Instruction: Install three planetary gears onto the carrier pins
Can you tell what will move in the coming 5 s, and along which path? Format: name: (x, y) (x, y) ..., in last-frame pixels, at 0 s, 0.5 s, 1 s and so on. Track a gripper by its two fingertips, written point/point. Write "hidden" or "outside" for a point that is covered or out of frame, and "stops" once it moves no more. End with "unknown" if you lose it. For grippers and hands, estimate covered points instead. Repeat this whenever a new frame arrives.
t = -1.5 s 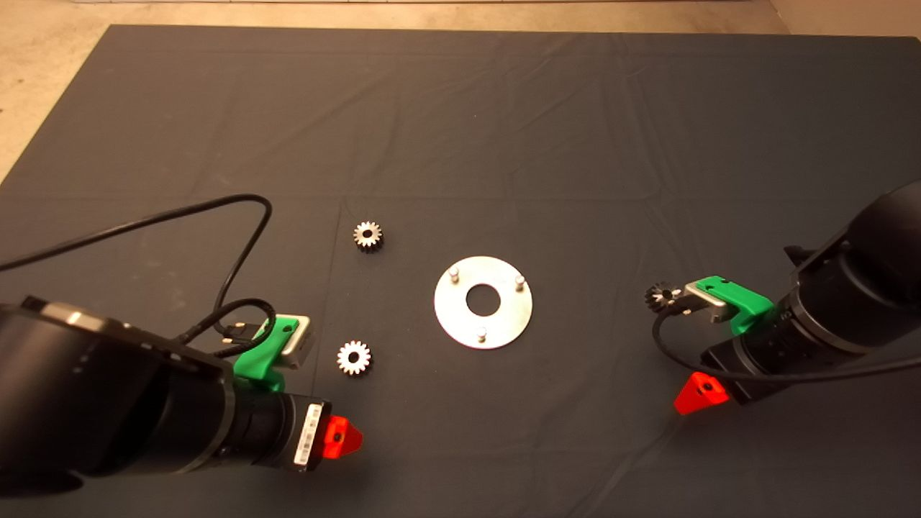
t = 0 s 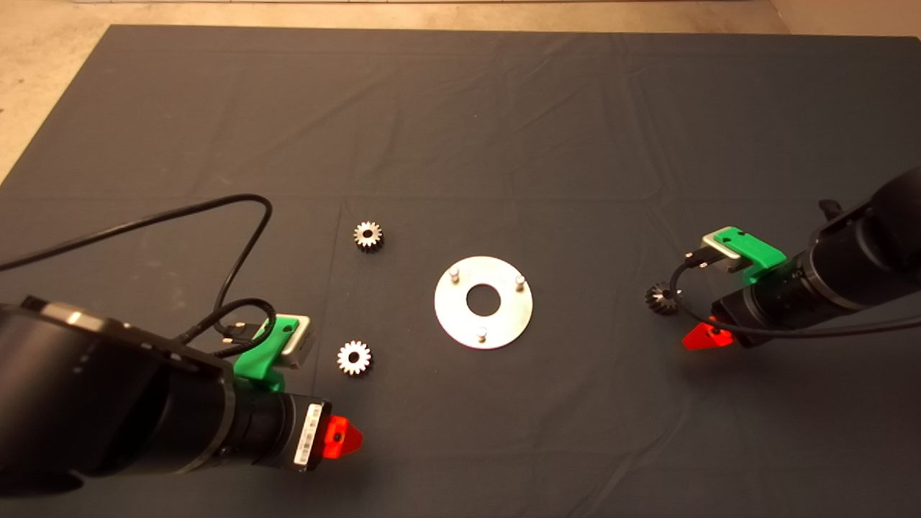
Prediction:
robot's right gripper: (696, 341)/(757, 316) (707, 334)/(770, 311) (701, 331)/(763, 314) (678, 325)/(737, 308) (664, 311)/(721, 297) (651, 314)/(707, 301) (648, 313)/(700, 301) (654, 306)/(700, 297) (657, 305)/(697, 297) stops

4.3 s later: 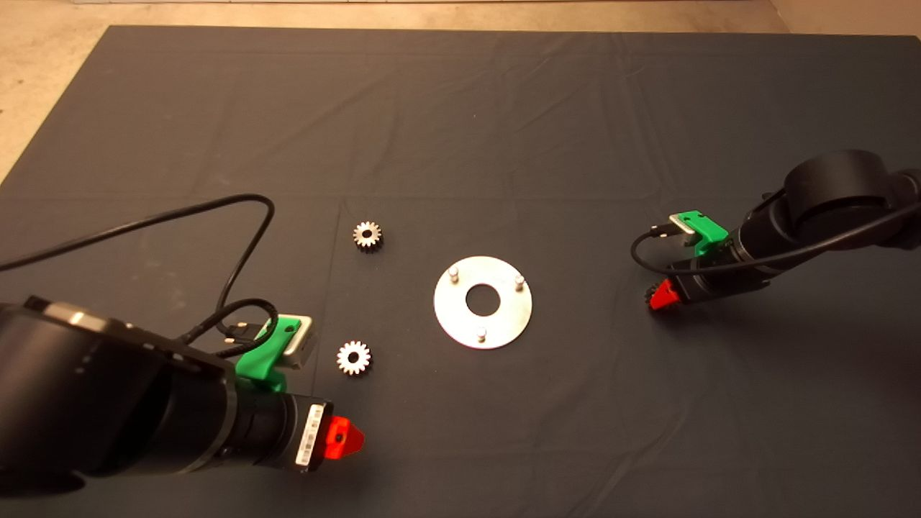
small steel gear: (663, 298) (663, 298) (663, 298) (663, 298) (663, 298) (663, 298) (663, 298) (656, 304) (633, 292) (585, 272) (554, 268)
robot's right gripper: (658, 304)/(698, 296) (654, 302)/(690, 295) (649, 298)/(681, 292) (650, 303)/(677, 298) (653, 300)/(676, 296) (653, 299)/(675, 295) (656, 299)/(676, 296) (654, 312)/(673, 306) (620, 288)/(638, 280) (575, 273)/(592, 263) (548, 272)/(565, 262)

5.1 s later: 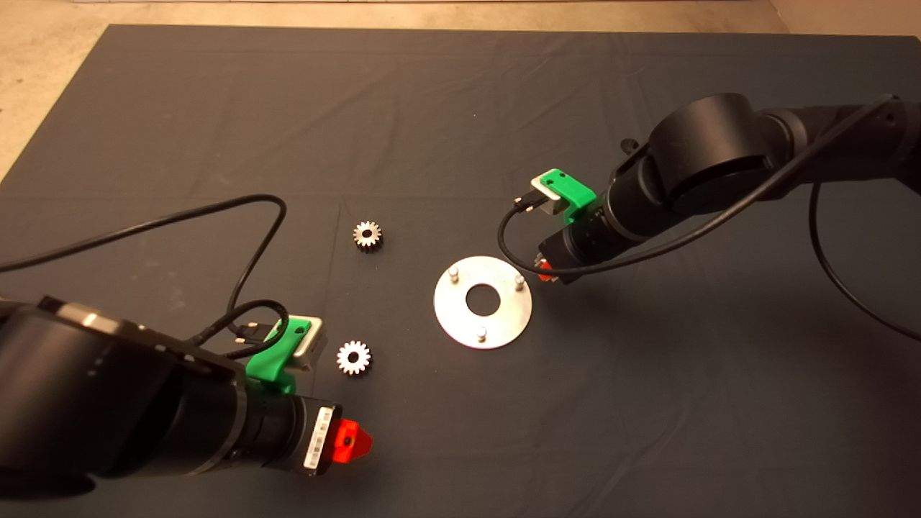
small steel gear: (550, 268) (543, 273) (525, 276) (528, 279) (527, 279) hidden hidden hidden hidden (522, 290) (522, 288)
robot's right gripper: (544, 272)/(562, 261) (538, 277)/(556, 267) (517, 283)/(534, 271) (529, 282)/(546, 270) (525, 274)/(543, 263) (513, 279)/(530, 266) (514, 290)/(531, 278) stops

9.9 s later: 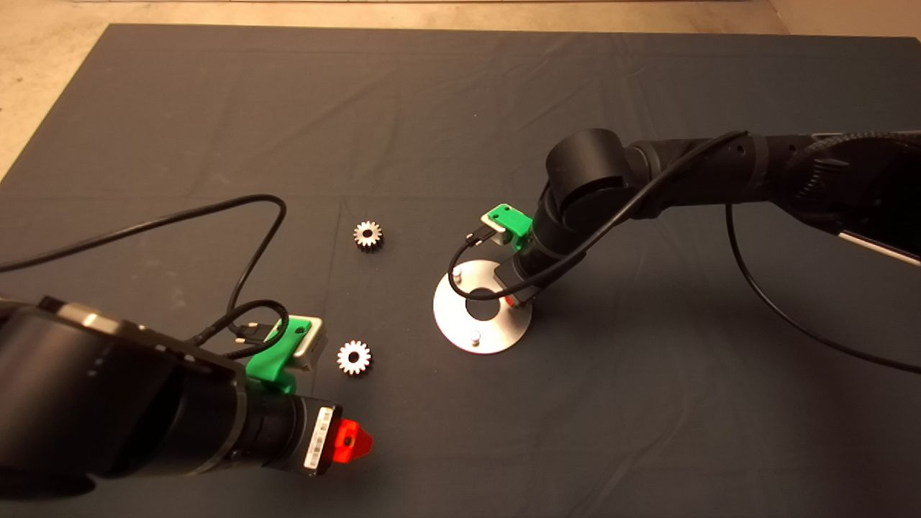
robot's left gripper: (277, 432)/(359, 443) (277, 432)/(359, 443) (277, 432)/(359, 443) (277, 432)/(359, 443) (276, 432)/(359, 443) (275, 431)/(358, 443) (274, 418)/(354, 439) (280, 390)/(356, 416) (284, 374)/(358, 403) (306, 351)/(376, 380) (313, 364)/(377, 396)
robot's right gripper: (511, 301)/(534, 284) (508, 303)/(537, 282) (507, 304)/(542, 280) (507, 304)/(542, 279) (513, 286)/(549, 260) (642, 222)/(688, 194) (739, 291)/(787, 264) (807, 354)/(868, 340) (792, 413)/(849, 399) stops

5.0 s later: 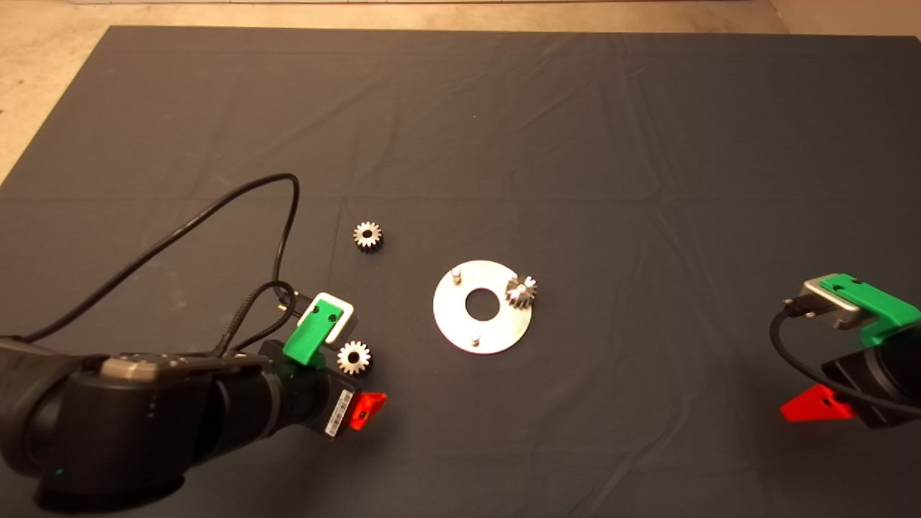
robot's left gripper: (313, 364)/(377, 396) (308, 350)/(369, 383) (307, 344)/(367, 376) (311, 341)/(370, 373) (326, 337)/(384, 371) (328, 345)/(385, 380) (326, 348)/(381, 383) (329, 347)/(377, 378) (332, 348)/(373, 374) (335, 348)/(369, 370) (337, 347)/(367, 367)

